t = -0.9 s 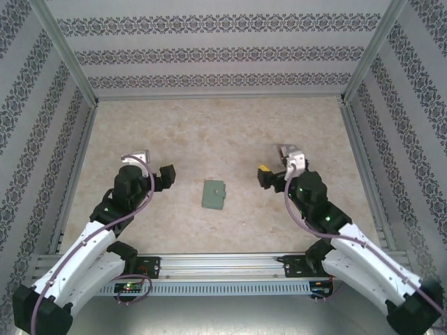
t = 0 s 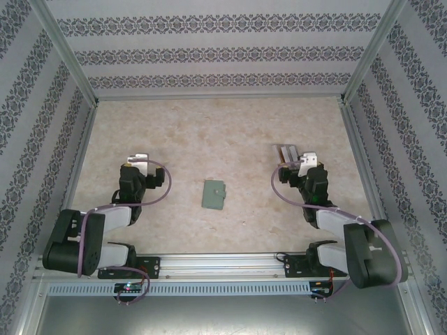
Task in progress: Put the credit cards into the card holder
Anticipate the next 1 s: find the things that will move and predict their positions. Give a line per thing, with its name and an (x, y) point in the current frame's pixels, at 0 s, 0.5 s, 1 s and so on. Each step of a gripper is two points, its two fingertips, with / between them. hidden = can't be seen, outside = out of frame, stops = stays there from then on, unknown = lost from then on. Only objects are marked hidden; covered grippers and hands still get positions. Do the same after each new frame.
robot's left gripper: (134, 164)/(159, 166) (135, 159)/(158, 160) (135, 155)/(158, 156)
robot's right gripper: (285, 164)/(309, 163) (288, 156)/(312, 156) (291, 151)/(314, 152)

